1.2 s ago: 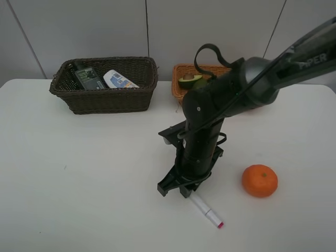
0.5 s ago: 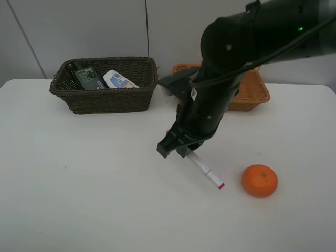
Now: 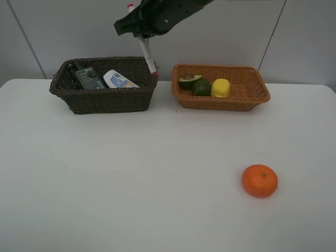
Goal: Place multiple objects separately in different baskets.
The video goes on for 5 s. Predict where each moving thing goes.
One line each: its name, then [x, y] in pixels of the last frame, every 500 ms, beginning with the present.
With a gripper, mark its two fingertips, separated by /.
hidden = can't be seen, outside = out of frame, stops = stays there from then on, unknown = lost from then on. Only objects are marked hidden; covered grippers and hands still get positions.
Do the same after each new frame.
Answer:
white marker with pink ends: [143, 40] [141, 54] [138, 67] [137, 74] stops
orange fruit: [259, 181] [259, 181] [259, 181] [259, 181] [259, 181] [259, 181] [259, 181] [259, 181] [258, 170] [253, 118] [249, 76]
black robot gripper: [136, 37]/[146, 37] [141, 44]/[162, 40] [145, 51]/[177, 43] [169, 90]/[206, 75] [218, 168]/[254, 145] [240, 178]/[277, 164] [244, 183]/[282, 173] [241, 189]/[278, 179] [241, 177]/[276, 167] [236, 124]/[269, 115] [234, 75]/[263, 72]

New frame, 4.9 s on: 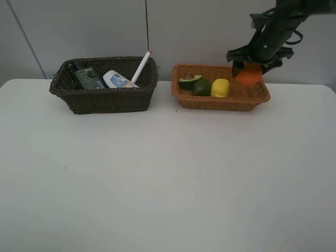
orange fruit: [249, 74] [249, 84] stops
black robot gripper: [235, 76]/[263, 73] [233, 74]/[265, 70] [277, 59]/[317, 58] [320, 98]/[335, 97] outside outside outside outside outside outside outside

